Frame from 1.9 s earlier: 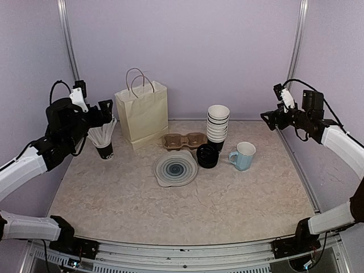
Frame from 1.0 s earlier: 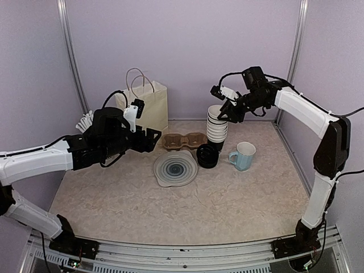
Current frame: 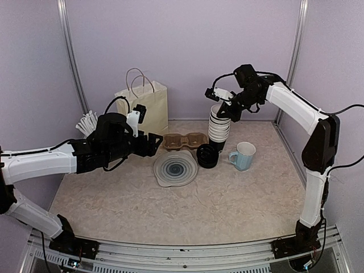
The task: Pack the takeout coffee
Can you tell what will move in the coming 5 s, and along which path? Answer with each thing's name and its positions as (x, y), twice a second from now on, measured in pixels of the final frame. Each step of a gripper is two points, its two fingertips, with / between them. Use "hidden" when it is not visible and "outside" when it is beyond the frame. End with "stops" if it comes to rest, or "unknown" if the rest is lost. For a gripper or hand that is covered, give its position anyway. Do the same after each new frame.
black paper cup: (220, 117) (220, 108) (220, 102) (205, 168) (198, 200) stops
black plastic lid: (208, 153) (208, 153) (208, 153) (208, 153) (208, 153) (208, 153) (208, 153) (208, 153) (207, 153) (206, 154) (201, 143)
robot's left gripper: (144, 134)/(162, 139) (149, 138)/(167, 143) (151, 130)/(169, 134) (142, 129)/(159, 129) (147, 131)/(164, 131) (165, 130)/(181, 131) (189, 135)/(201, 136) (190, 151)/(201, 153) (192, 155)/(200, 155) (194, 155)/(196, 156) (193, 144)/(195, 144)
robot's right gripper: (218, 116)/(218, 116) (219, 105)/(219, 105) (226, 95)/(226, 95) (210, 181)/(210, 181) (203, 204)/(203, 204) (207, 213)/(201, 203) (232, 160)/(232, 152) (243, 149)/(245, 143) (242, 148)/(245, 142) (242, 149)/(244, 143) (239, 135)/(242, 127)

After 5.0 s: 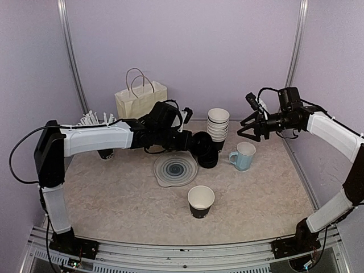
black plastic lid: (201, 144) (208, 130) (215, 126) (218, 128) (219, 128) (220, 128) (220, 128) (220, 125) (220, 121) (220, 116) (216, 152)
robot's left gripper: (193, 142)/(195, 143) (203, 122)/(204, 122) (211, 125)/(212, 126) (213, 125)/(215, 126) (214, 125)/(217, 126) (215, 126)/(216, 127) (216, 124)/(217, 125) (219, 127)/(220, 127) (214, 128)/(220, 130) (187, 134)/(198, 137) (163, 140)/(177, 143)
robot's right gripper: (238, 133)/(242, 124) (232, 129)/(225, 131) (228, 123)/(218, 129) (227, 124)/(217, 131) (226, 128)/(219, 133) (226, 130)/(218, 135) (228, 128)/(217, 136) (228, 126)/(218, 132) (227, 128)/(219, 133) (224, 119)/(221, 114) (224, 163)/(219, 147)

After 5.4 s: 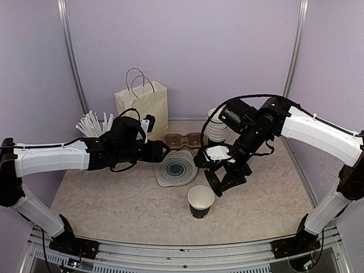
black paper cup: (201, 201) (201, 201) (200, 201) (199, 202) (196, 202) (192, 205) stops
black plastic lid: (213, 183) (210, 187) (209, 189) (206, 190) (203, 192) (200, 196) (227, 199) (247, 200) (247, 200) (245, 195) (231, 191)
robot's left gripper: (154, 148)/(169, 149) (151, 149)/(166, 150) (153, 150)/(167, 150) (154, 153)/(168, 153) (163, 189)/(174, 191) (174, 198)/(183, 198) (178, 195)/(187, 195) (172, 181)/(184, 182) (168, 156)/(182, 157) stops
robot's right gripper: (220, 190)/(212, 172) (216, 195)/(209, 178) (213, 197)/(207, 180) (211, 197)/(205, 181) (207, 199)/(201, 182) (204, 205)/(197, 187) (204, 208)/(195, 185) (227, 187)/(223, 164) (254, 216)/(251, 205) (251, 214)/(249, 206) (250, 208)/(249, 201)

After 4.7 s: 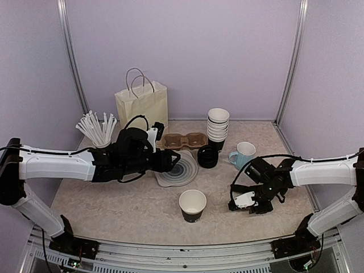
black plastic lid: (244, 193) (224, 189) (222, 189) (222, 191) (222, 190) (216, 168) (217, 137) (217, 136) (217, 136) (218, 138) (207, 142)
robot's left gripper: (166, 155)/(179, 157) (165, 153)/(179, 155) (164, 154)/(177, 156) (160, 154)/(173, 155) (158, 153)/(171, 154) (161, 138)/(180, 145) (188, 128)/(208, 146) (198, 129)/(219, 149) (206, 130)/(226, 149) (209, 134)/(226, 150) (196, 137)/(212, 151)
robot's right gripper: (251, 212)/(249, 206) (249, 203)/(247, 193) (233, 199)/(231, 188) (229, 202)/(228, 195) (227, 201)/(225, 196) (218, 169)/(217, 167) (224, 141)/(222, 140) (226, 139)/(224, 139) (226, 139)/(224, 138) (230, 140)/(222, 138) (231, 153)/(231, 145)

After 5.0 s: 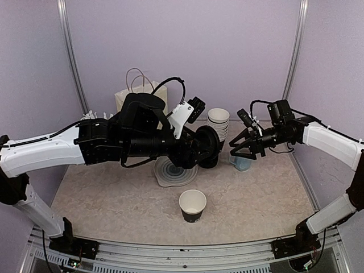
black plastic lid: (206, 143) (186, 193) (192, 196) (192, 197) (190, 198) (192, 199) (195, 197) stops
robot's left gripper: (196, 137)/(212, 151) (177, 185)/(191, 197) (185, 189)/(199, 201) (186, 189)/(200, 201) (183, 191)/(196, 203) (184, 193)/(197, 205) (187, 190)/(201, 202) (188, 188)/(202, 200) (188, 190)/(202, 202) (190, 186)/(207, 200) (169, 185)/(187, 190)
robot's right gripper: (231, 153)/(231, 145) (225, 175)/(223, 166) (221, 181)/(219, 173) (221, 182)/(219, 174) (221, 183)/(219, 175) (221, 184)/(219, 176) (222, 185)/(219, 176) (222, 185)/(219, 177) (222, 185)/(219, 177) (222, 185)/(219, 177) (220, 186)/(218, 182)

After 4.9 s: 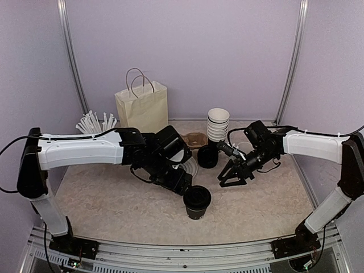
robot's left gripper: (173, 185)/(191, 192) (183, 187)/(196, 186) (184, 193)/(195, 192) (186, 194)/(195, 193) (186, 195)/(194, 194) (188, 194)/(196, 193) (189, 196)/(202, 196) (189, 187)/(204, 187) (182, 196)/(192, 193) (184, 197)/(193, 195) (186, 199)/(194, 196)
robot's right gripper: (221, 185)/(219, 179) (214, 190)/(213, 189) (211, 192)/(210, 192) (209, 194)/(209, 195) (209, 196)/(209, 197) (209, 194)/(210, 195) (207, 186)/(208, 185) (215, 180)/(216, 176) (219, 193)/(219, 190) (217, 194)/(217, 191) (214, 197)/(214, 194)

